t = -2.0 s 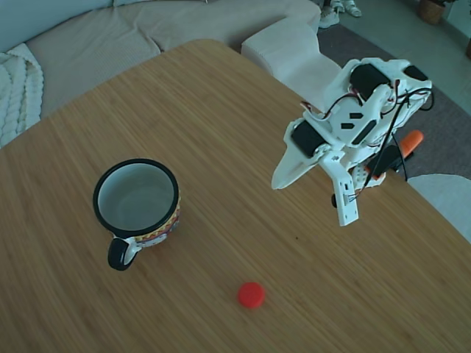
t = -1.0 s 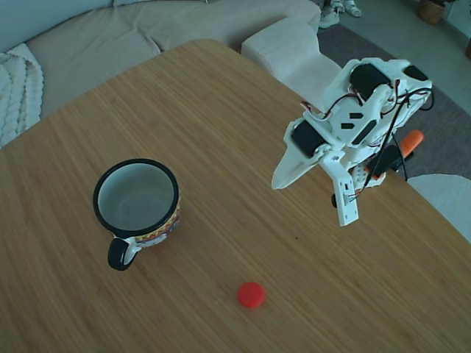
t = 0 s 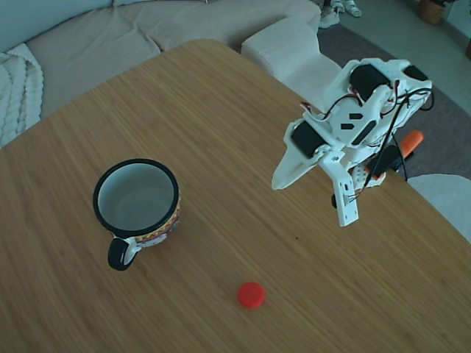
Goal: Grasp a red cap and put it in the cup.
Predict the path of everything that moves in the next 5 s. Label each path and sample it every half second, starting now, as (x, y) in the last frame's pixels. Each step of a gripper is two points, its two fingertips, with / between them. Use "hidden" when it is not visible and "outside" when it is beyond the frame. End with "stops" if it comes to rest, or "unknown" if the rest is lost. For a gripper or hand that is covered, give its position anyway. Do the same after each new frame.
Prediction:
gripper: (274, 190)/(274, 191) (273, 188)/(272, 188) (262, 179)/(261, 179) (259, 220)/(232, 234) (262, 240)/(222, 275) (270, 246)/(232, 289) (264, 251)/(225, 295) (260, 261)/(223, 304) (258, 268)/(221, 309) (270, 277)/(239, 320) (268, 273)/(237, 315)

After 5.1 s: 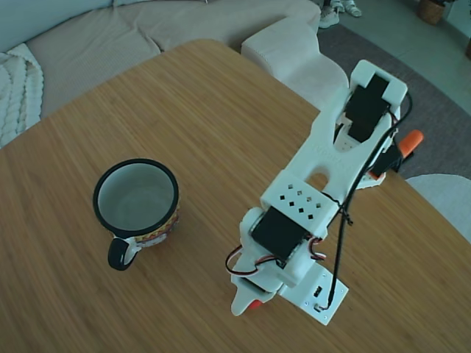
red cap: (251, 295) (251, 295) hidden hidden (221, 231) (214, 180) (200, 156) (174, 172) (149, 189) (139, 185) (140, 168)
gripper: (268, 273)/(237, 315) (263, 281)/(247, 302) (261, 280)/(251, 293) (246, 265)/(234, 278) (225, 234)/(209, 244) (215, 163)/(198, 162) (189, 150)/(170, 146) (149, 174)/(129, 173) (137, 191)/(118, 192) (148, 201)/(129, 203) (141, 172)/(123, 172)

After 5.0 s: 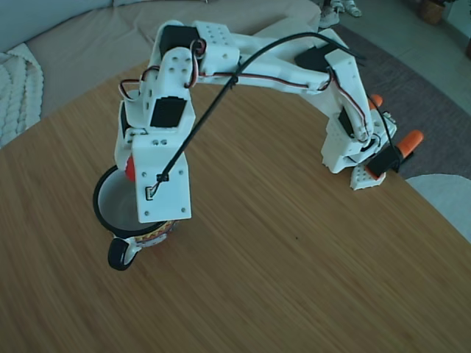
red cap: (140, 168) (141, 172) (138, 191) (138, 213) (143, 216) stops
gripper: (141, 172)/(123, 172) (141, 175)/(123, 175) (143, 185)/(125, 186) (144, 185)/(89, 188) (147, 185)/(92, 189) (183, 161)/(118, 163) (221, 137)/(213, 135) (252, 150)/(252, 150) (255, 182)/(255, 182) (259, 182)/(258, 182) (266, 188)/(266, 188)

